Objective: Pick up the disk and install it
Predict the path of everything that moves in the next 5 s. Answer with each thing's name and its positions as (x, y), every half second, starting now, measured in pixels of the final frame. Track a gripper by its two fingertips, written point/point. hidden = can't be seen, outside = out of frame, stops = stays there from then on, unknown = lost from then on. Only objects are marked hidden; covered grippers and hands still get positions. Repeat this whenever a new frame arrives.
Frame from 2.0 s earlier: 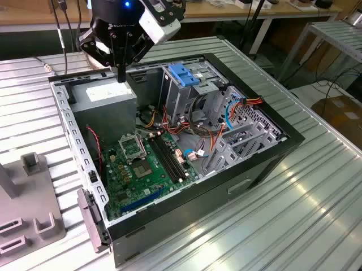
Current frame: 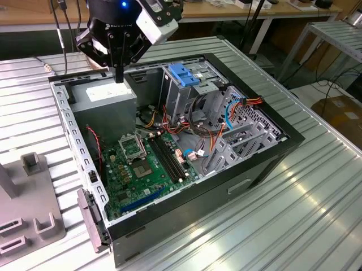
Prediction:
gripper: (120, 81)/(120, 81) (119, 81)/(119, 81) (118, 81)/(118, 81) (116, 82)/(116, 82) (115, 82)/(114, 82) (113, 82)/(113, 82) (112, 83)/(112, 83) (111, 83)/(110, 83) (110, 83)/(109, 83) stops

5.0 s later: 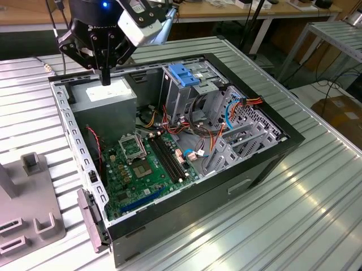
gripper: (107, 84)/(107, 84) (106, 84)/(106, 84) (105, 84)/(105, 84) (104, 84)/(104, 84) (103, 84)/(103, 85) (102, 85)/(101, 85) (101, 85)/(100, 85) (99, 85)/(99, 85) (98, 85)/(98, 86) stops

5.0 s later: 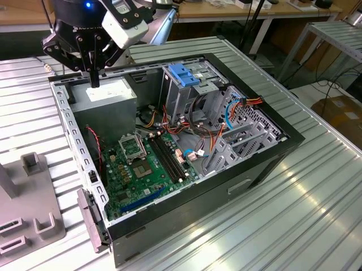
gripper: (96, 86)/(96, 86) (96, 86)/(95, 86) (95, 86)/(95, 86) (94, 86)/(94, 86) (93, 87)/(92, 87) (91, 87)/(90, 87) (88, 88)/(87, 88) (80, 89)/(80, 89) (76, 90)/(75, 90) (72, 91)/(71, 91) (69, 92)/(68, 92)

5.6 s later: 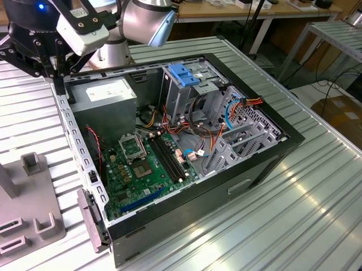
gripper: (63, 93)/(63, 93) (58, 94)/(57, 94) (53, 95)/(53, 95) (46, 97)/(45, 97) (37, 98)/(36, 98) (28, 100)/(28, 100) (21, 102)/(21, 102) (11, 104)/(11, 104) (3, 105)/(2, 105) outside outside

